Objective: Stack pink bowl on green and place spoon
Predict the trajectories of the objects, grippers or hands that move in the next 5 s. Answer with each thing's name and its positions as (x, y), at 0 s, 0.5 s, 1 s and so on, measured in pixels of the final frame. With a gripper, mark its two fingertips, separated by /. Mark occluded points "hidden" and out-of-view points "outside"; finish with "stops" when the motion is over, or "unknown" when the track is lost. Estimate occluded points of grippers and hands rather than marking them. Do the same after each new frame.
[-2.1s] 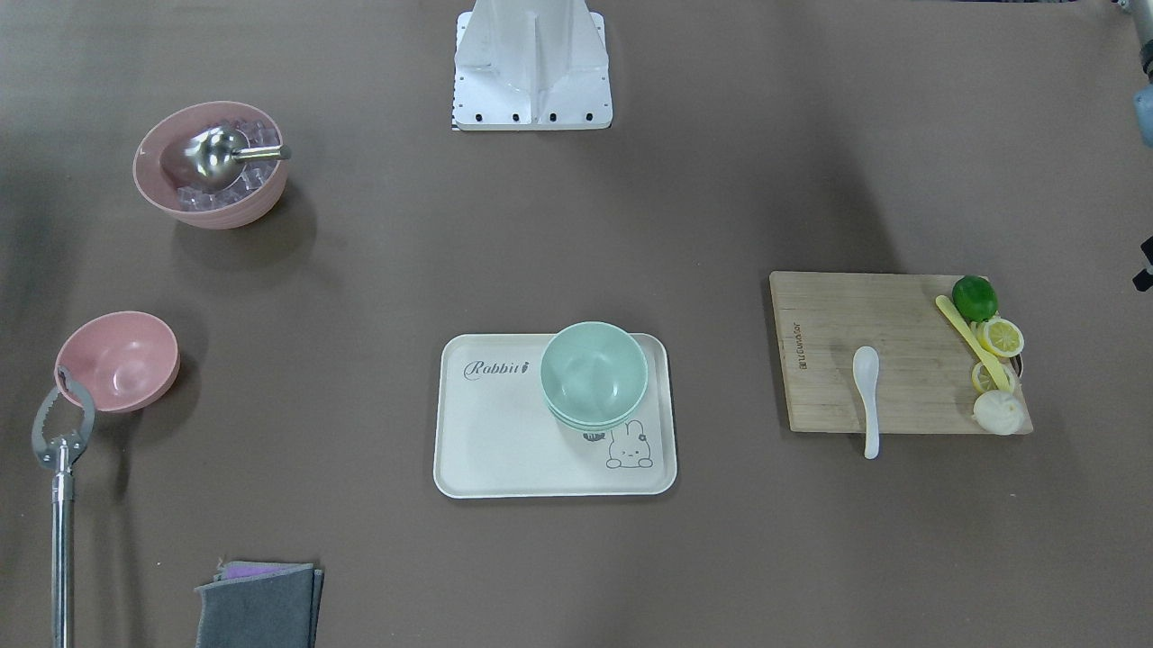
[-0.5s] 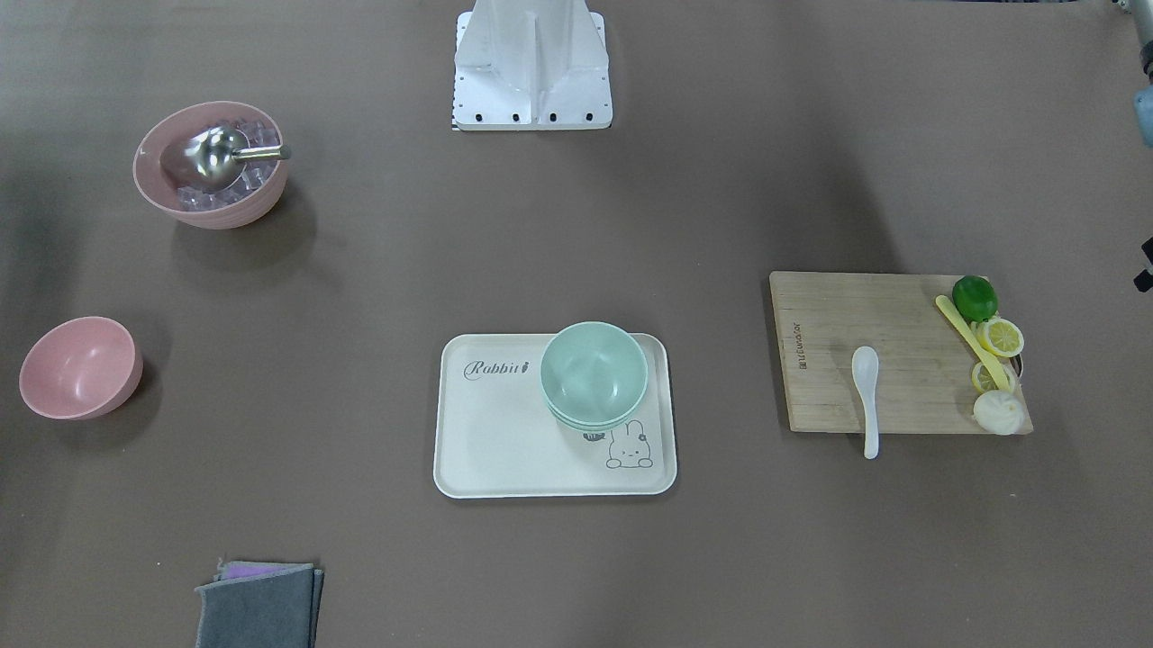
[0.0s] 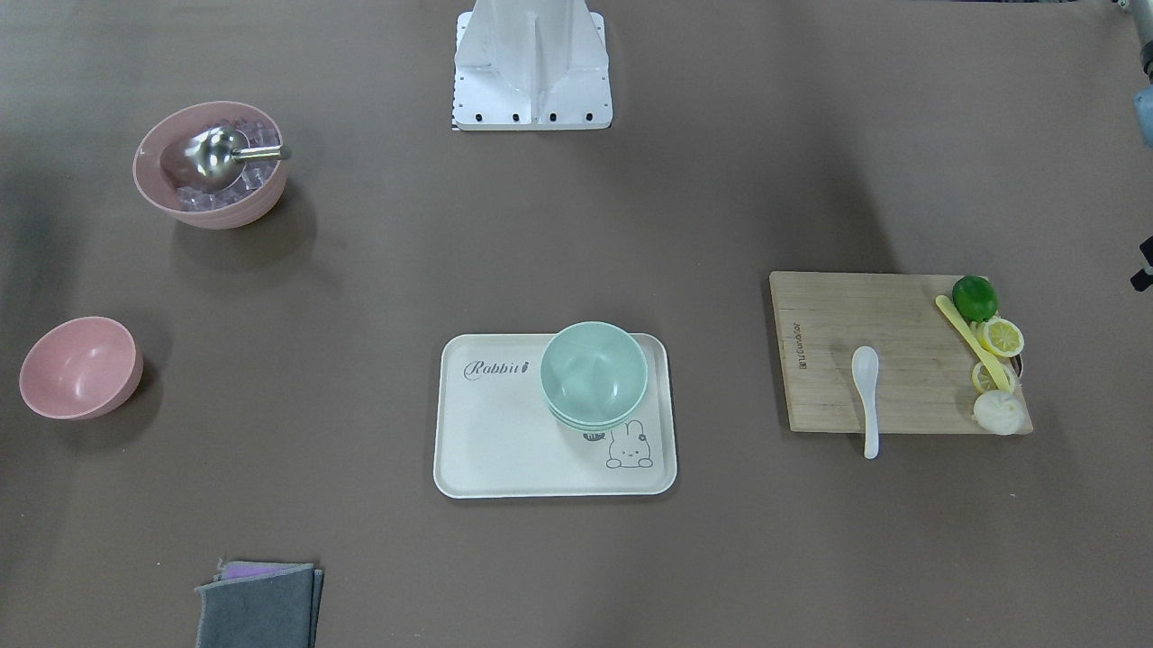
small pink bowl: (81, 367) (81, 367) (81, 367) (81, 367) (84, 367) (87, 367) (90, 367) (210, 356) (333, 344) (457, 332) (534, 341)
robot's left gripper: outside/(1138, 289) outside/(1126, 276) outside/(1125, 268) outside/(1124, 267) outside/(1123, 266) outside/(1123, 266) outside/(1122, 266) outside/(1107, 275) (1081, 310)/(1020, 302) (1001, 363)/(939, 356) (949, 402)/(890, 395)
robot's right gripper: outside outside outside outside (27, 356)/outside (68, 363)/(5, 376) (56, 369)/(37, 373) (86, 382)/(83, 382) (227, 370)/(224, 370) (409, 333)/(405, 333) (514, 330)/(511, 330)

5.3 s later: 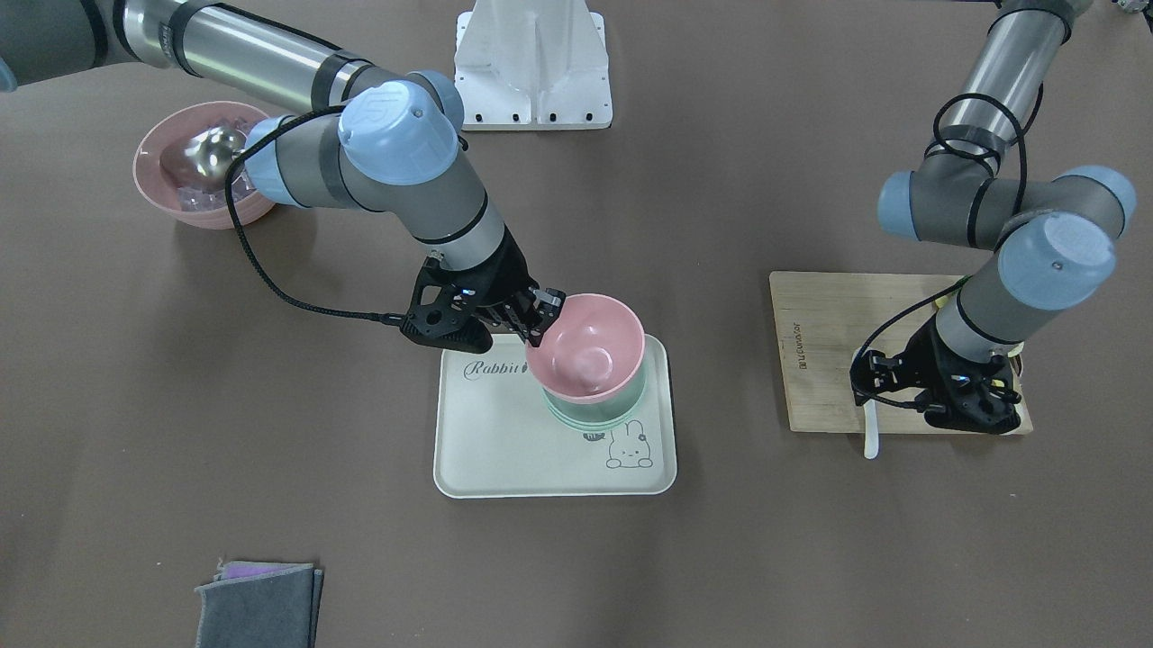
small pink bowl: (585, 347) (598, 357) (604, 364) (600, 365) stops
white spoon: (867, 394) (867, 394) (865, 395) (862, 396) (858, 397) (856, 398) (856, 398) (854, 398) (852, 399) (839, 400) (790, 401)
robot's left gripper: (915, 406)/(859, 399) (901, 409)/(848, 403) (882, 409)/(858, 406) (862, 405)/(855, 405) (840, 411)/(839, 411) (852, 408)/(851, 408) (889, 409)/(856, 406) (880, 407)/(819, 400) (868, 409)/(830, 405) (855, 411)/(842, 410) (834, 414)/(821, 412)
robot's right gripper: (536, 341)/(533, 341) (555, 352)/(552, 351) (567, 352)/(549, 349) (558, 348)/(492, 338) (496, 345)/(429, 334) (414, 345)/(350, 336) (322, 359)/(257, 354) (287, 349)/(223, 343) (240, 340)/(176, 337) (232, 338)/(168, 335) (205, 339)/(142, 335)

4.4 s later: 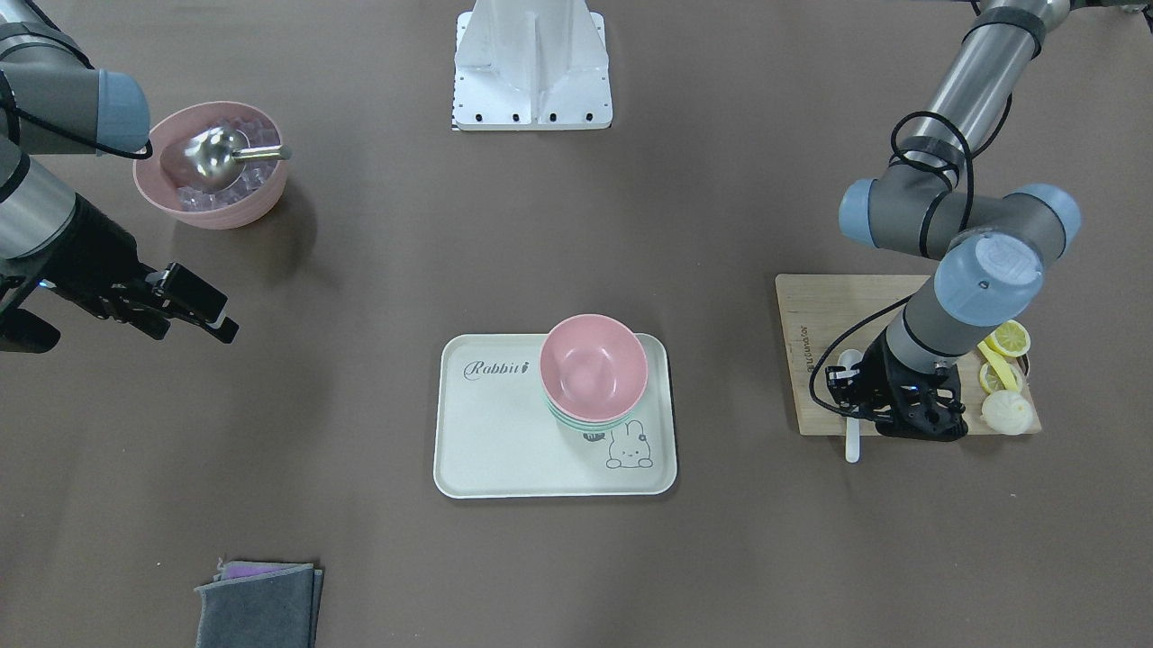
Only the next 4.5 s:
white spoon: (850, 400) (802, 401) (750, 401) (672, 400) (605, 400) stops
robot's left gripper: (860, 411)/(840, 409) (843, 414)/(830, 413) (750, 411)/(736, 409) (621, 373)/(606, 372) (642, 375)/(592, 370) (794, 406)/(725, 393) (1053, 396)/(980, 372) outside/(1151, 319) outside outside
robot's right gripper: (234, 338)/(170, 335) (217, 338)/(154, 335) (127, 339)/(63, 338) (85, 335)/(19, 337) (75, 337)/(9, 338) (24, 333)/outside outside outside outside outside

